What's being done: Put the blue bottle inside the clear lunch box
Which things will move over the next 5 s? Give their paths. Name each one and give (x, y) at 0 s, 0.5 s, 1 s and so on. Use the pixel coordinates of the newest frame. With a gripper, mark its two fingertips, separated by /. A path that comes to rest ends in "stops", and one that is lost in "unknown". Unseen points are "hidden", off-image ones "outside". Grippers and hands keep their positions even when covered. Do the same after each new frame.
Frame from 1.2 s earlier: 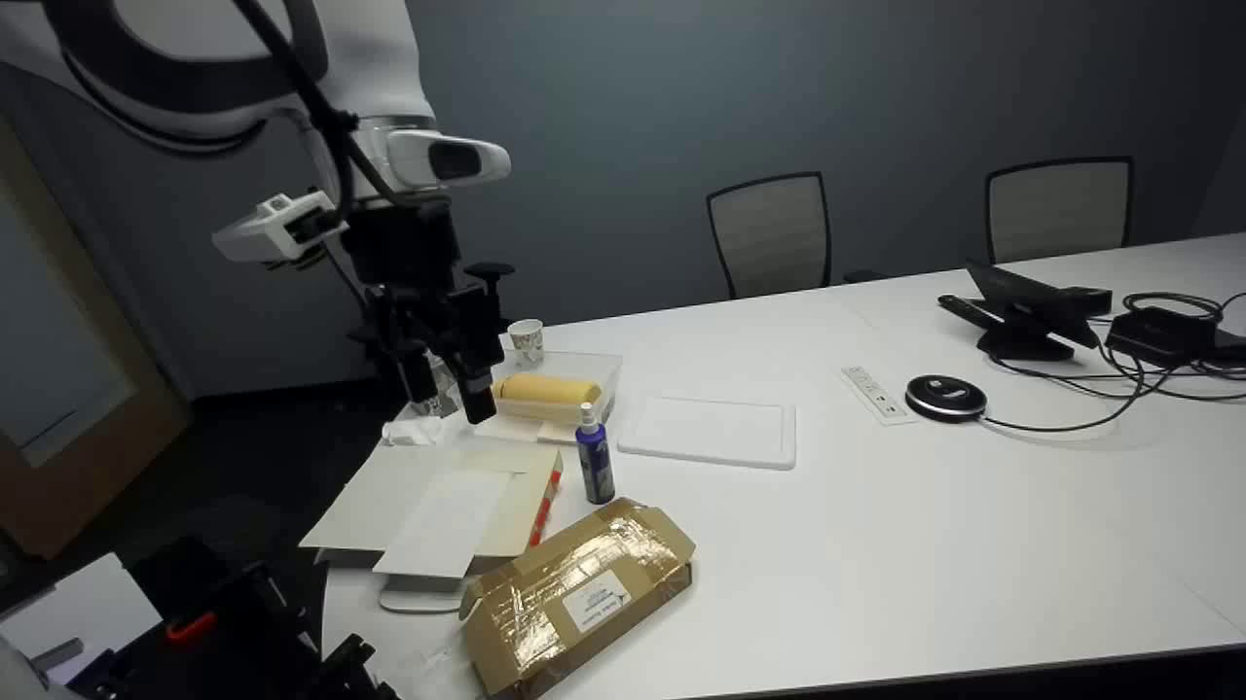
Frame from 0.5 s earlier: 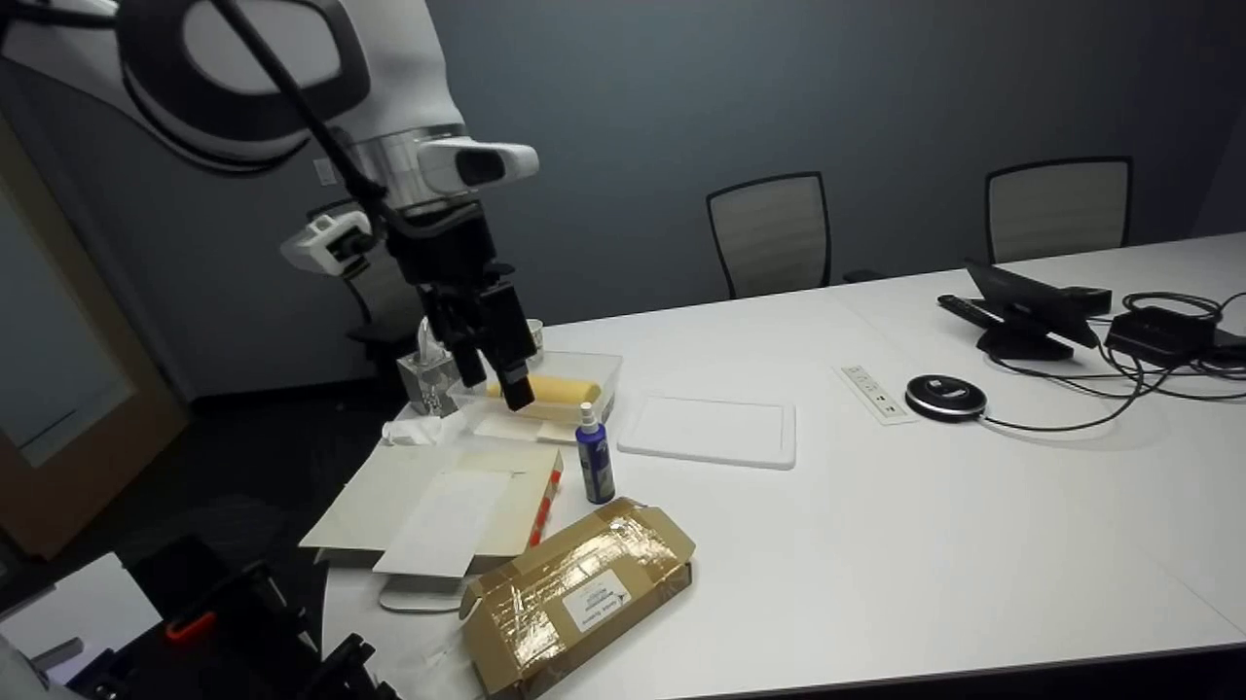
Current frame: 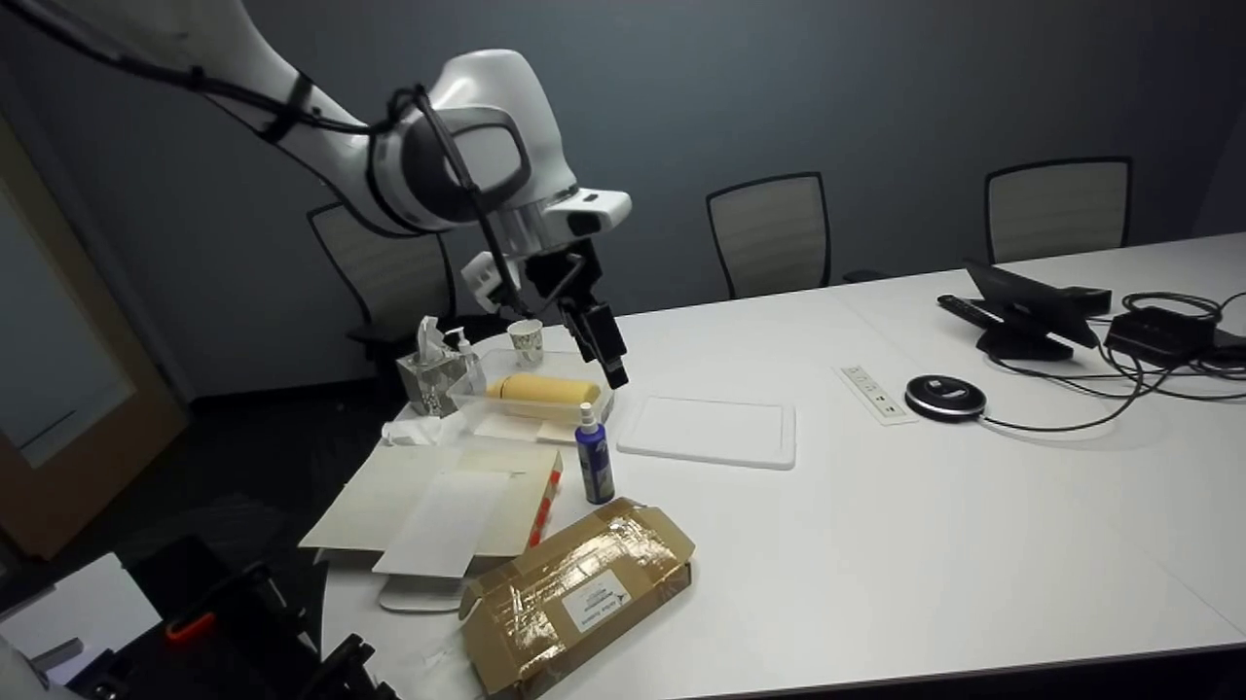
blue spray bottle: (594, 457) (594, 457) (594, 457) (594, 457) (594, 457) (594, 457) (594, 457) (596, 456) (599, 441) (588, 383) (539, 331)
gripper: (619, 383)/(592, 359) (640, 389)/(621, 361) (617, 391)/(600, 366) (592, 402)/(581, 377) (593, 424)/(583, 396) (593, 427)/(584, 399) (589, 436)/(583, 415) (593, 433)/(589, 424) (596, 419)/(591, 411) (582, 353)/(576, 348) (529, 303)/(520, 300)

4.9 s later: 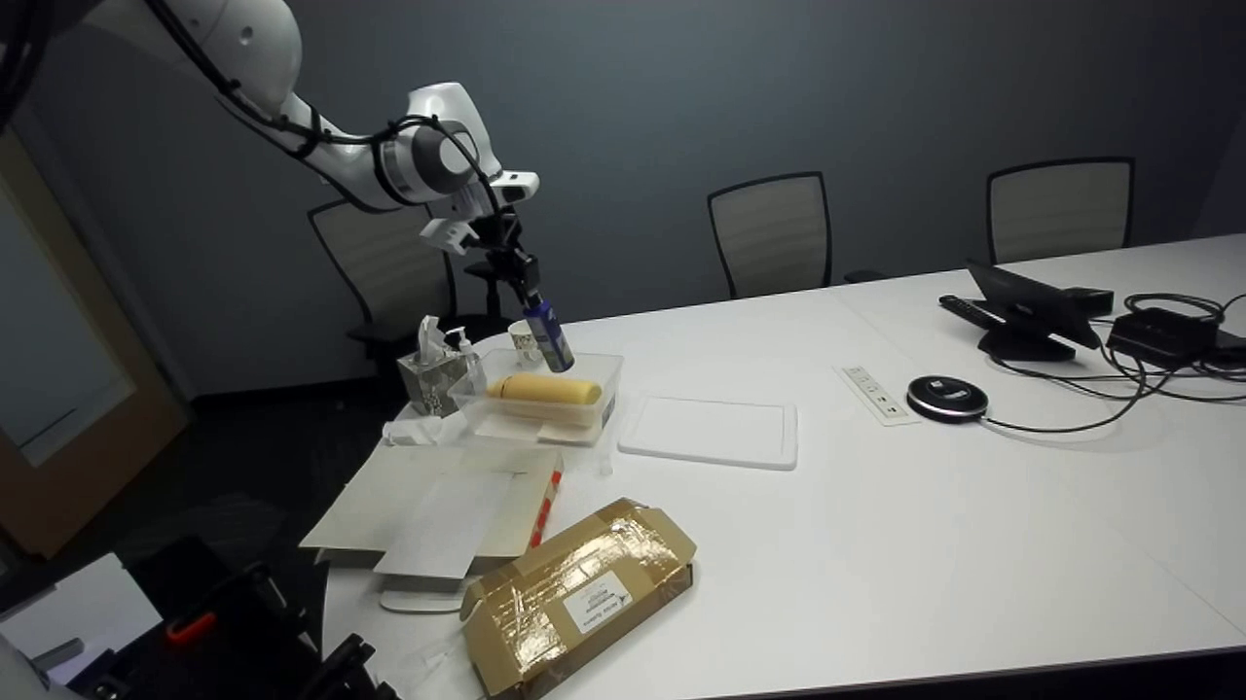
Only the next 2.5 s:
blue spray bottle: (547, 331) (496, 342) (481, 363) (482, 377) (486, 384) (490, 390)
gripper: (537, 305)/(529, 302) (489, 317)/(478, 315) (480, 340)/(469, 338) (481, 358)/(470, 356) (492, 362)/(467, 358) (511, 336)/(476, 330)

